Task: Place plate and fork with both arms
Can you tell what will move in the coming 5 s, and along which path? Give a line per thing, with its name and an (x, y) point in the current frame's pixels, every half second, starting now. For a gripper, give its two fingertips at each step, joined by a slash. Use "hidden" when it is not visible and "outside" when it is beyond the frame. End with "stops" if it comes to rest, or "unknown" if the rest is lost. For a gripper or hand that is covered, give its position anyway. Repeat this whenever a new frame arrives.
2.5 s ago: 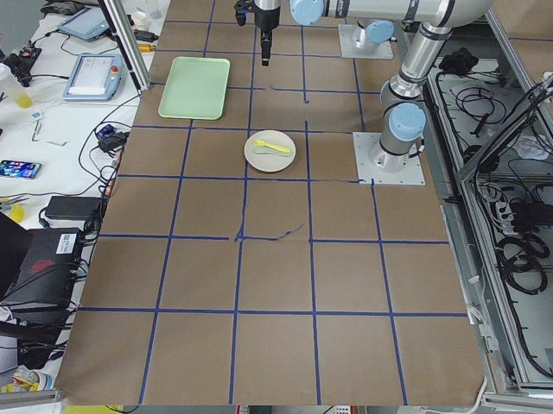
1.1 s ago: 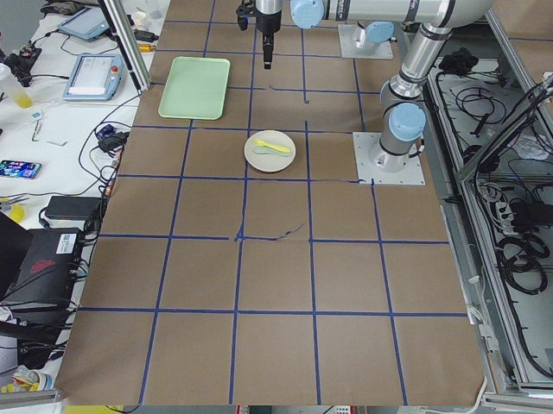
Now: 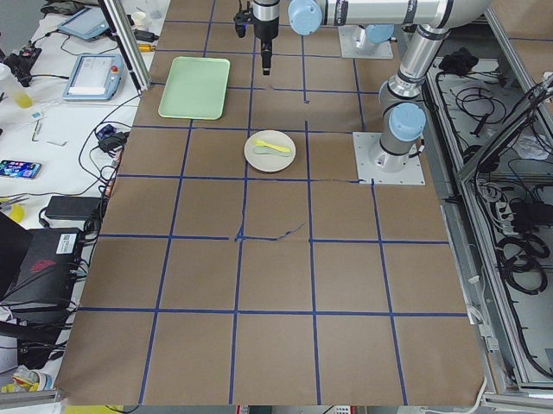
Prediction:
round white plate: (270, 151) (270, 151) (270, 151) (270, 151) (268, 150) (256, 136) (237, 112) (220, 96) (208, 91) (196, 86) (189, 83)
yellow plastic fork: (272, 146) (272, 146) (272, 146) (272, 146) (271, 146) (259, 131) (239, 108) (228, 94) hidden hidden hidden
pale green spoon: (271, 152) (271, 152) (271, 152) (271, 152) (270, 152) (258, 137) (238, 113) (227, 99) hidden hidden hidden
robot's left gripper: (266, 76)/(266, 59) (267, 132)/(267, 112) (271, 175)/(272, 156) (272, 181)/(272, 167) (270, 175)/(270, 173) (258, 157)/(258, 156) (238, 125)/(238, 124) (208, 101)/(208, 100) (191, 97)/(191, 97) (193, 99)/(193, 98) (196, 101)/(195, 89)

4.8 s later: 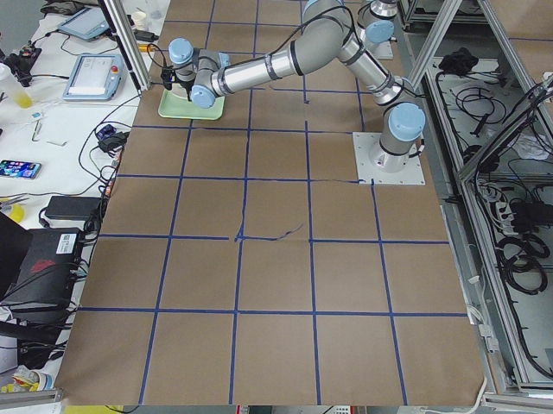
robot's left gripper: (194, 99)/(193, 94) (207, 105)/(207, 87) (239, 91)/(240, 74) (255, 74)/(256, 56) (259, 73)/(260, 56) (259, 75)/(260, 58) stops
robot's right gripper: outside outside outside outside outside (225, 23)/(227, 11) (197, 56)/(201, 44) (194, 73)/(197, 65) (194, 79)/(197, 74) stops

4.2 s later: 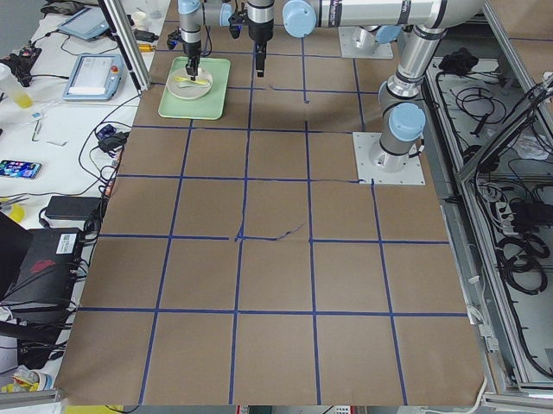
yellow plastic fork: (192, 80) (192, 80) (192, 80) (191, 76) (190, 71) (194, 65) (201, 59) (202, 61) (203, 64) stops
robot's right gripper: (194, 80)/(196, 75) (194, 81)/(196, 76) (194, 82)/(196, 78) (194, 82)/(196, 79) (194, 76)/(195, 74) (199, 63)/(200, 61) (205, 60)/(205, 58) (204, 64)/(205, 63) (206, 66)/(207, 63) (212, 46)/(213, 34) (248, 18)/(248, 5)

